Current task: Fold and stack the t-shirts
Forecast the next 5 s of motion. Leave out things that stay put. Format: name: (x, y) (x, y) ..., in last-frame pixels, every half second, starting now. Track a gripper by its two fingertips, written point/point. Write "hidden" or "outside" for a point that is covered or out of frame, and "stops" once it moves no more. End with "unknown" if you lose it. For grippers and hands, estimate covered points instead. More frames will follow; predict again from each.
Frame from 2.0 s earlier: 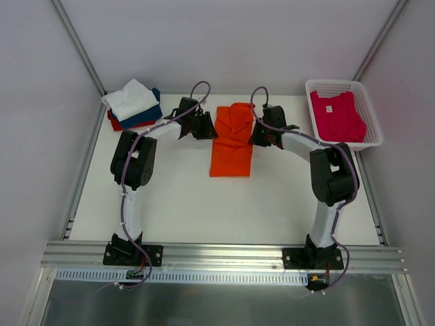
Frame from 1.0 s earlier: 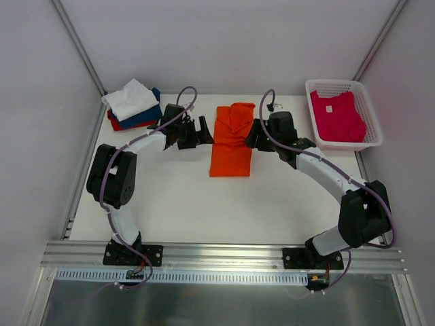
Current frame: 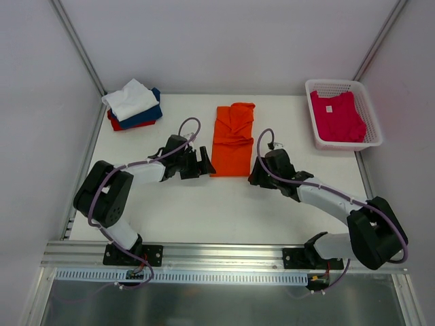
orange t-shirt: (232, 140) (232, 140) (232, 140) (232, 140) (232, 141) (232, 141) (232, 141) (232, 147) (233, 155) (234, 151) (234, 147)
robot's left gripper: (199, 175)/(215, 171) (203, 173)/(217, 170) (206, 171)/(218, 168) (206, 172)/(217, 170) (208, 174)/(216, 172) (213, 173)/(220, 171) (216, 173)/(217, 173) (217, 184)/(218, 184) (215, 182)/(216, 182) (219, 160)/(220, 160) (221, 149)/(222, 149)
robot's right gripper: (249, 179)/(260, 180) (247, 179)/(257, 181) (246, 177)/(255, 179) (244, 171)/(252, 173) (246, 173)/(250, 174) (246, 174)/(248, 174) (247, 173)/(247, 173) (247, 178)/(247, 178) (251, 180)/(251, 180) (252, 164)/(252, 164) (258, 149)/(258, 149)

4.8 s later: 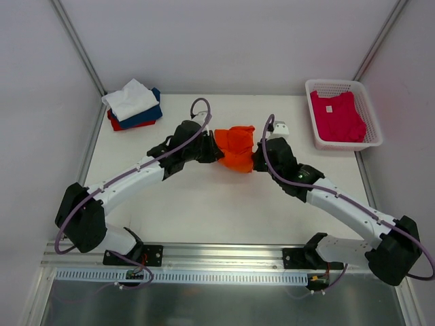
orange t-shirt: (235, 148) (233, 146) (232, 137) (232, 131) (236, 129) (241, 127) stops
robot's left gripper: (222, 154)/(223, 154) (218, 139)/(219, 139) (217, 122)/(217, 122) (220, 109)/(221, 109) (219, 108)/(225, 107) (205, 107)/(221, 102) (207, 128)/(222, 121) (217, 114)/(231, 109) (239, 106)/(246, 100) (252, 108)/(255, 100) (256, 114)/(258, 105)
robot's right gripper: (254, 155)/(254, 155) (256, 139)/(256, 139) (253, 121)/(253, 121) (255, 117)/(255, 117) (263, 119)/(263, 119) (266, 123)/(273, 126) (271, 114)/(279, 117) (267, 148)/(274, 151) (271, 148)/(277, 152) (274, 146)/(281, 150) (274, 146)/(281, 150)

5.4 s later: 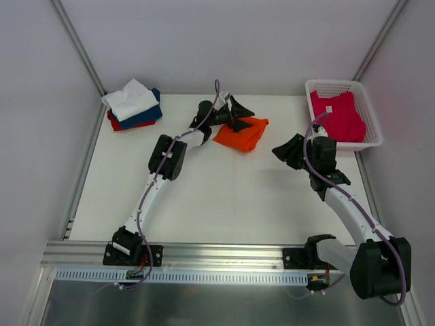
orange t-shirt: (241, 133) (235, 159) (231, 174) (231, 174) (231, 174) (231, 174) (231, 174) (231, 174) (231, 175) (232, 153) (226, 121)
robot's left gripper: (251, 127)/(254, 115) (243, 152)/(247, 140) (242, 165)/(246, 153) (238, 138)/(246, 132) (203, 163)/(218, 158) (193, 169)/(211, 166) (203, 164)/(218, 162) (214, 169)/(226, 168) (221, 177)/(222, 177) (226, 155)/(227, 155) (227, 114)/(228, 114)
robot's right gripper: (274, 149)/(281, 153) (275, 149)/(282, 153) (276, 154)/(283, 157) (276, 159)/(283, 163) stops

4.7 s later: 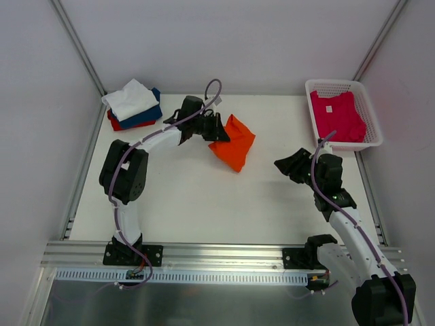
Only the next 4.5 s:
orange t-shirt: (233, 143) (223, 111) (181, 92) (159, 85) (139, 85) (129, 90) (126, 92) stops
robot's left gripper: (229, 139)/(230, 139) (218, 106)/(219, 106) (177, 84)/(178, 84) (157, 80)/(157, 80) (129, 78)/(130, 77) (114, 96)/(115, 96) (106, 99)/(124, 91) (98, 89)/(117, 81) (119, 86)/(139, 77) (186, 118)/(205, 118)
robot's right gripper: (276, 162)/(282, 165) (275, 162)/(282, 166) (274, 166)/(281, 169) (272, 166)/(278, 169) (269, 169)/(275, 172) (268, 169)/(274, 173) (267, 170)/(273, 173) (267, 169)/(273, 172) (268, 170)/(276, 174) (272, 175)/(282, 180)

